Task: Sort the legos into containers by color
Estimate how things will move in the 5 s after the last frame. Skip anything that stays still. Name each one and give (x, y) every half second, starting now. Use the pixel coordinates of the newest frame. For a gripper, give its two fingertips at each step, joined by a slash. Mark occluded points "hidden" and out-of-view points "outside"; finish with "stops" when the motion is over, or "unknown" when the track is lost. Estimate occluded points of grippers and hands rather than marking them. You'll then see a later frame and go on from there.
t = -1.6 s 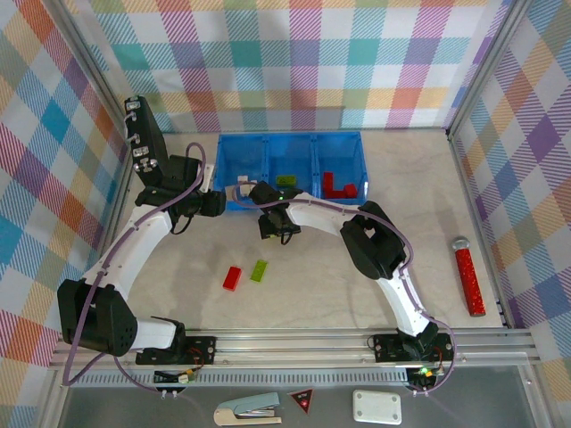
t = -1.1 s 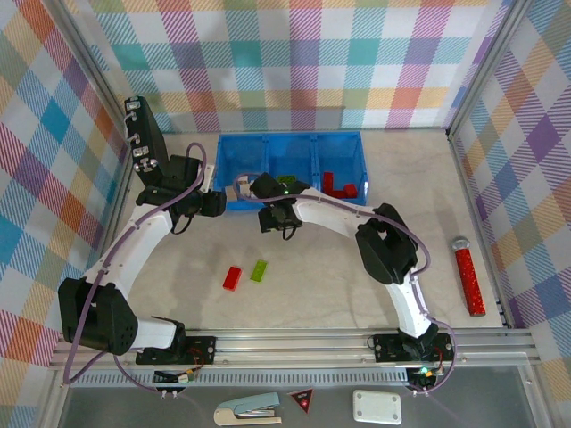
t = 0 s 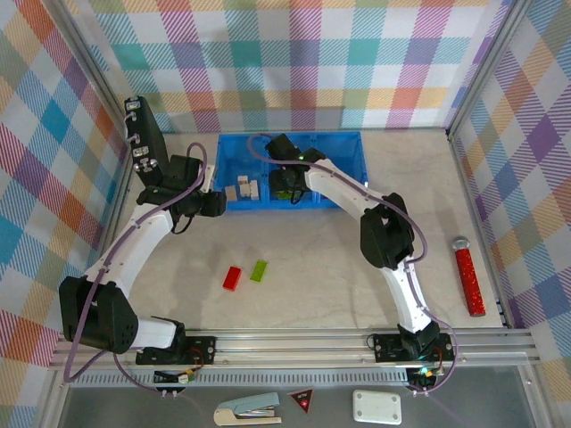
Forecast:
robot's left gripper: (204, 200)/(220, 202) (205, 201)/(220, 203) (205, 201)/(220, 204) (205, 201)/(220, 204) (205, 201)/(220, 204) (205, 201)/(220, 203) (201, 201)/(217, 202) (185, 200)/(203, 199) stops
robot's right gripper: (279, 186)/(299, 184) (277, 174)/(296, 172) (276, 167)/(294, 166) (276, 165)/(296, 164) (273, 164)/(294, 161) (267, 180)/(287, 172) (264, 220)/(279, 207) (256, 264)/(266, 246) (241, 290)/(249, 261) (229, 289)/(239, 259) (231, 289)/(239, 265)

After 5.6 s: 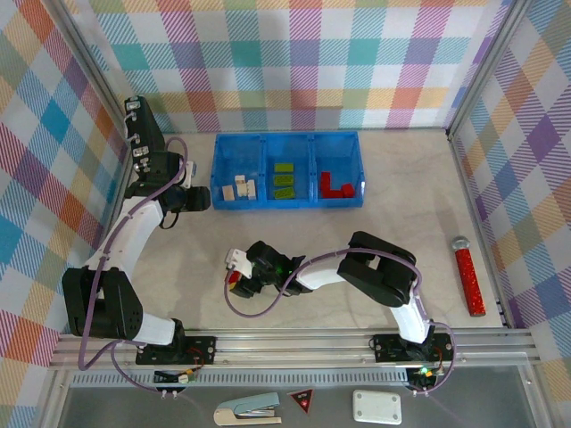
red lego brick: (235, 276) (237, 262) (267, 242) (301, 221) (326, 197) (328, 177) hidden hidden hidden (330, 167) (330, 167)
robot's left gripper: (186, 200)/(204, 199) (186, 200)/(204, 199) (187, 200)/(205, 199) (187, 200)/(205, 199) (188, 200)/(205, 199) (188, 200)/(205, 199) (187, 200)/(205, 199) (187, 200)/(204, 199) (186, 199)/(204, 198) (187, 199)/(205, 198) (202, 201)/(218, 201)
robot's right gripper: (232, 285)/(240, 265) (235, 268)/(246, 250) (265, 250)/(279, 236) (296, 229)/(314, 219) (319, 206)/(339, 200) (326, 179)/(346, 175) (323, 166)/(342, 163) (320, 165)/(340, 164) (320, 164)/(340, 163) (323, 161)/(344, 160) (326, 179)/(347, 178)

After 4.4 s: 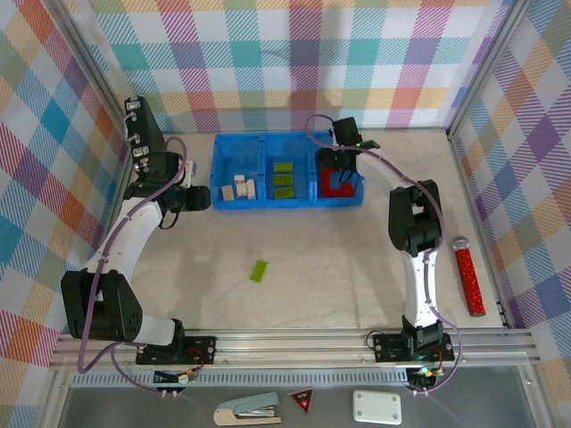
green lego brick: (259, 270) (259, 270) (259, 270) (259, 270) (259, 270) (258, 270) (259, 268) (265, 257) (275, 229) (286, 201) (293, 184)
robot's left gripper: (187, 199)/(204, 198) (195, 200)/(212, 200) (227, 213)/(244, 216) (242, 245)/(258, 249) (248, 264)/(263, 268) (252, 271)/(264, 275) (252, 271)/(262, 274) (264, 258)/(273, 261) (292, 224)/(301, 225) (289, 196)/(297, 195) (292, 180)/(300, 178)
robot's right gripper: (323, 162)/(343, 160) (326, 176)/(347, 174) (332, 193)/(352, 190) (338, 201)/(359, 197) (341, 205)/(362, 201) (342, 207)/(363, 204) (342, 207)/(364, 203) (347, 209)/(369, 205) (353, 218)/(376, 214) (356, 221)/(379, 217) (358, 223)/(381, 219)

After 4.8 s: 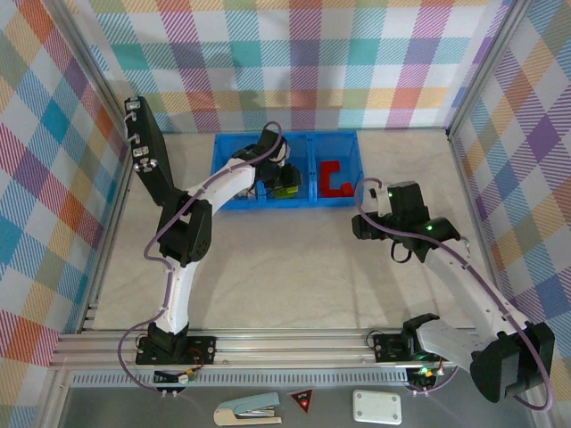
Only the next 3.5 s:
robot's left gripper: (289, 184)/(297, 182) (295, 182)/(303, 180) (295, 182)/(304, 179) (285, 166)/(296, 164) (244, 191)/(259, 191) (187, 225)/(219, 223) (162, 226)/(194, 219) (176, 218)/(206, 213)
robot's right gripper: (358, 223)/(380, 219) (359, 224)/(382, 221) (360, 225)/(383, 222) (361, 222)/(385, 220) (365, 217)/(396, 218) (373, 209)/(406, 211) (382, 208)/(414, 210) (378, 203)/(408, 203)

